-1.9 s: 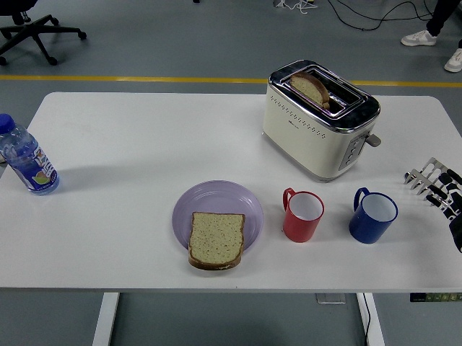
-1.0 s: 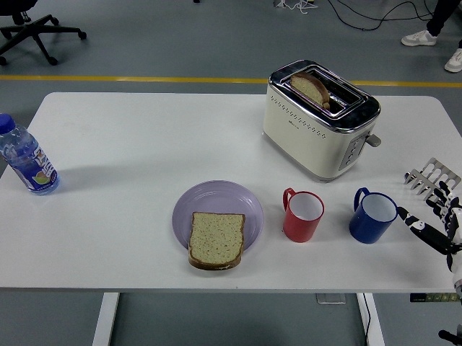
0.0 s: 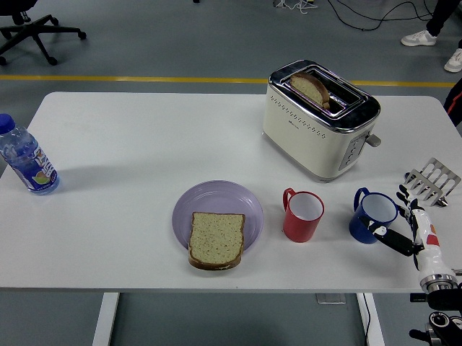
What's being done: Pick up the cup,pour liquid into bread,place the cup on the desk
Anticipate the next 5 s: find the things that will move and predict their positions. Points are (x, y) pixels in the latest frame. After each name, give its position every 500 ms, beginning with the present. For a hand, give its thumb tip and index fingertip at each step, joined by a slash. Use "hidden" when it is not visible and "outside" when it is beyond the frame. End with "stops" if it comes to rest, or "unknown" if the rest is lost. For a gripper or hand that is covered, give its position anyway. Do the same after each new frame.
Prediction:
blue mug: (373, 216) (373, 216) (373, 216) (373, 216) (373, 216) (375, 215) (377, 214) (379, 213) (381, 212) (387, 212) (400, 194)
five-fingered robot hand: (360, 218)/(400, 186) (356, 220)/(393, 189) (357, 222)/(395, 192) (355, 224)/(393, 194) (354, 220)/(393, 191) (354, 218)/(393, 190) (356, 215)/(396, 190) (359, 214)/(399, 196) (361, 213)/(402, 199) (367, 213)/(409, 201) (380, 195)/(426, 183)

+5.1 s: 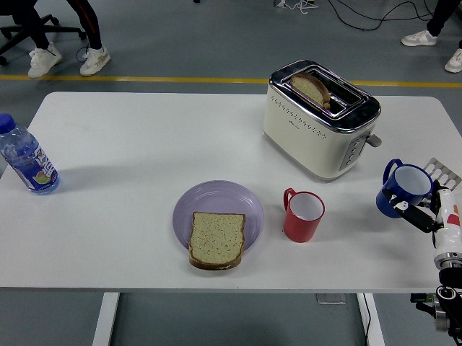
blue mug: (404, 190) (402, 169) (370, 163) (327, 164) (291, 166) (256, 160) (242, 159) (243, 159) (243, 155) (230, 154) (222, 151)
five-fingered robot hand: (383, 190)/(430, 178) (380, 172)/(428, 154) (349, 168)/(393, 144) (308, 172)/(346, 143) (272, 175)/(308, 142) (238, 172)/(270, 136) (227, 174)/(253, 133) (231, 182)/(246, 135) (235, 180)/(238, 135) (225, 178)/(221, 134) (219, 173)/(211, 130)

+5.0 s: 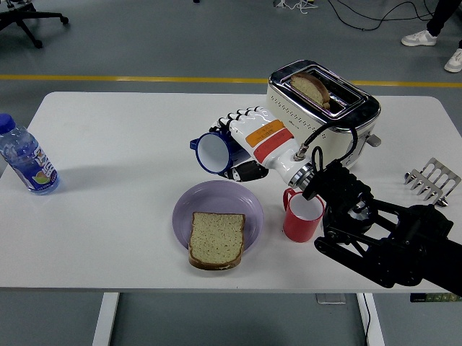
blue mug: (222, 151) (224, 151) (224, 154) (233, 140) (260, 135) (310, 145) (363, 155) (396, 170) (401, 184) (397, 189) (398, 190)
five-fingered robot hand: (219, 173)/(211, 130) (223, 172)/(212, 129) (226, 175)/(213, 133) (225, 162)/(229, 117) (245, 154)/(270, 109) (292, 154)/(328, 120) (342, 160)/(383, 134) (374, 174)/(419, 152) (378, 188)/(425, 168) (375, 193)/(420, 176) (376, 193)/(421, 176)

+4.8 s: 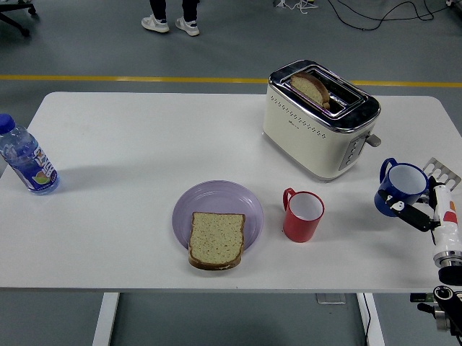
blue mug: (401, 188) (393, 192) (387, 201) (380, 208) (377, 210) (376, 211) (377, 211) stops
five-fingered robot hand: (379, 192)/(425, 175) (372, 195)/(416, 177) (366, 204)/(408, 186) (360, 211)/(401, 193) (357, 212)/(396, 193) (357, 213)/(396, 194) (357, 214)/(396, 195) (357, 215)/(396, 196) (358, 216)/(396, 196) (359, 218)/(399, 196) (360, 217)/(395, 189)

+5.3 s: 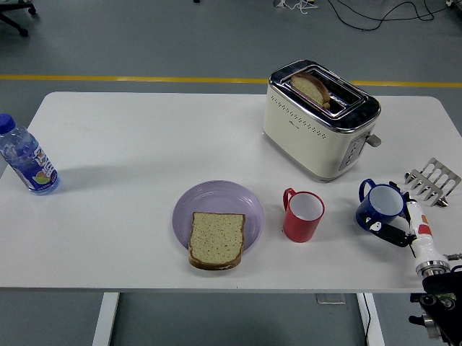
five-fingered robot hand: (360, 215)/(390, 182) (359, 216)/(388, 183) (359, 220)/(387, 186) (359, 221)/(388, 185) (360, 224)/(389, 183) (362, 222)/(392, 177) (365, 202)/(402, 156) (394, 177)/(426, 141) (429, 170)/(440, 153) (429, 175)/(438, 165) (423, 181)/(433, 172)

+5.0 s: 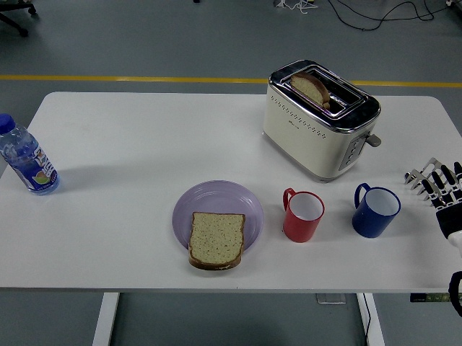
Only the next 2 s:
five-fingered robot hand: (423, 181)/(433, 172) (423, 179)/(434, 171) (425, 178)/(437, 170) (428, 177)/(439, 169) (431, 178)/(442, 171)

